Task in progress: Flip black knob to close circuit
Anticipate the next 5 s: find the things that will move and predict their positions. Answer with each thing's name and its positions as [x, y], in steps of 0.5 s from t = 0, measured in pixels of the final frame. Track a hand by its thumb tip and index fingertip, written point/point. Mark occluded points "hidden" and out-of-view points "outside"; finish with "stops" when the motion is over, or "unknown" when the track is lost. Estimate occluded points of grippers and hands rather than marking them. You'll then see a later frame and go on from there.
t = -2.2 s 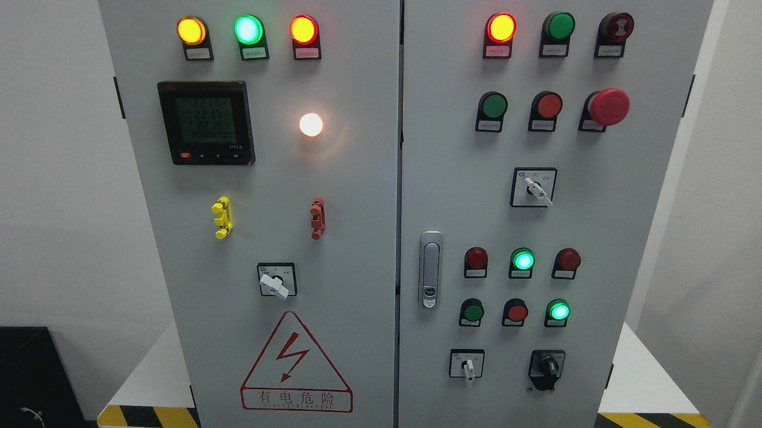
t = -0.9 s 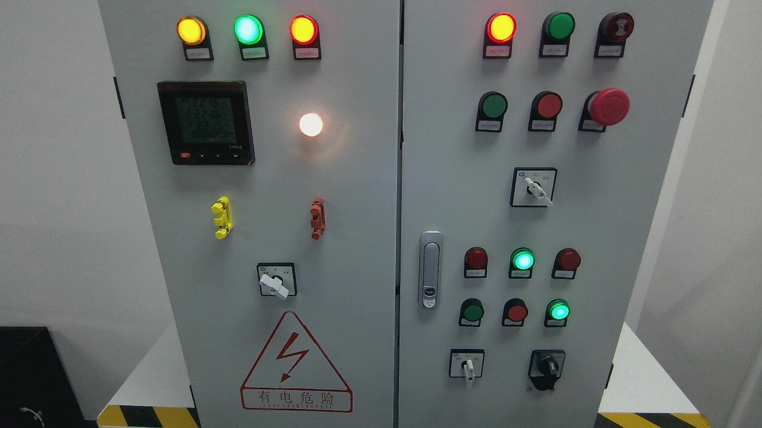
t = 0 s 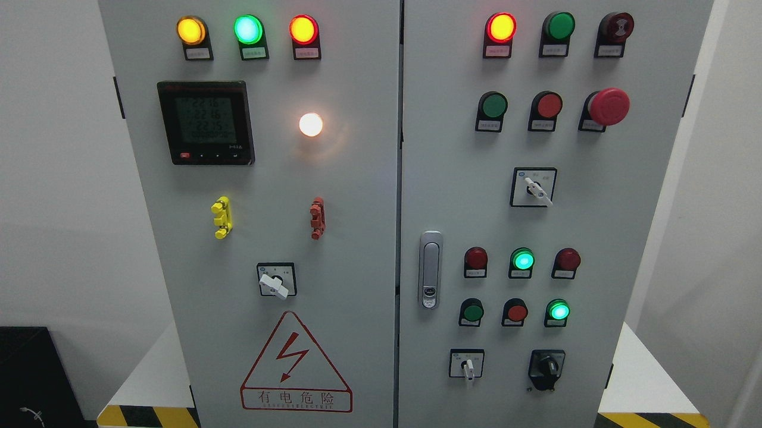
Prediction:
five-fingered robot hand: outside outside outside [533, 403]/[579, 390] [533, 389]/[580, 378] [536, 385]/[581, 374] [537, 384]/[583, 373] stops

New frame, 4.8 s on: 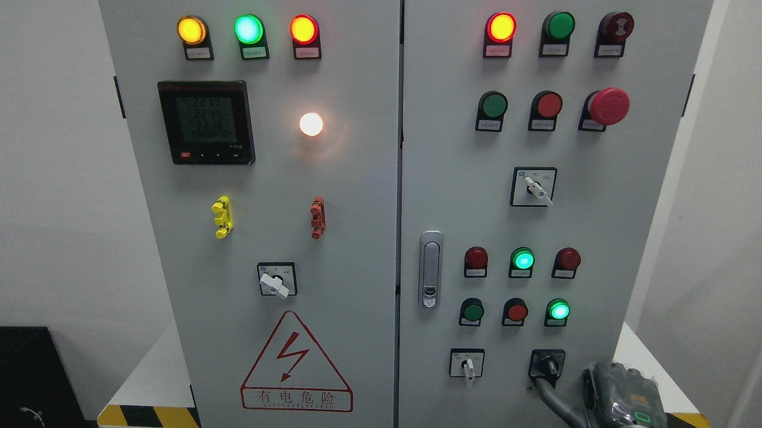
five-fingered robot hand: [538, 380]/[587, 372] [543, 381]/[591, 370] [549, 384]/[596, 370] [554, 385]/[601, 370] [555, 384]/[603, 369] [555, 384]/[604, 369] [554, 384]/[601, 369] [550, 384]/[597, 367] [545, 388]/[592, 371] [535, 390]/[584, 377] [529, 394]/[577, 379]

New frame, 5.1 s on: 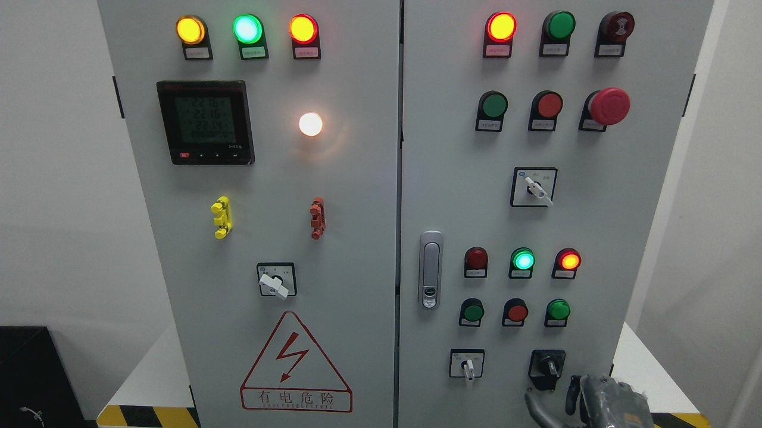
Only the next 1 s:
five-fingered robot hand: [527, 395]/[575, 379] [539, 402]/[584, 401] [550, 410]/[592, 422]

